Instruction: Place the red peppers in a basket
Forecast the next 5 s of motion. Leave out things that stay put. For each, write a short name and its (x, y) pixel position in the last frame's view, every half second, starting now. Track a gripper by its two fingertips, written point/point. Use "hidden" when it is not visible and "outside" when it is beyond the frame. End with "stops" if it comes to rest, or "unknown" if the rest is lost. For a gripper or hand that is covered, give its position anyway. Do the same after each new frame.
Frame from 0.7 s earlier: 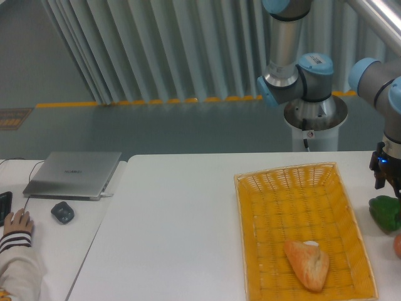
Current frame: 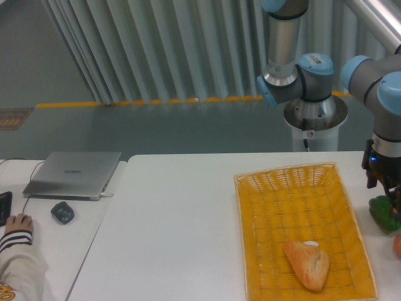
red bell pepper: hidden hidden hidden hidden hidden hidden hidden hidden (400, 224) (350, 204) (319, 201)
gripper: (392, 213)/(370, 186) outside/(374, 197) outside outside outside outside outside outside outside (361, 206)/(348, 199) (304, 203)/(297, 194)

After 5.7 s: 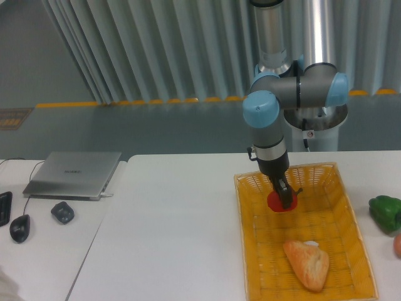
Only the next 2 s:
red bell pepper: (282, 201) (297, 203) stops
gripper: (285, 205)/(280, 195) (279, 207)/(269, 186) (287, 207)/(276, 186) (341, 214)/(320, 193) (390, 218)/(369, 193)

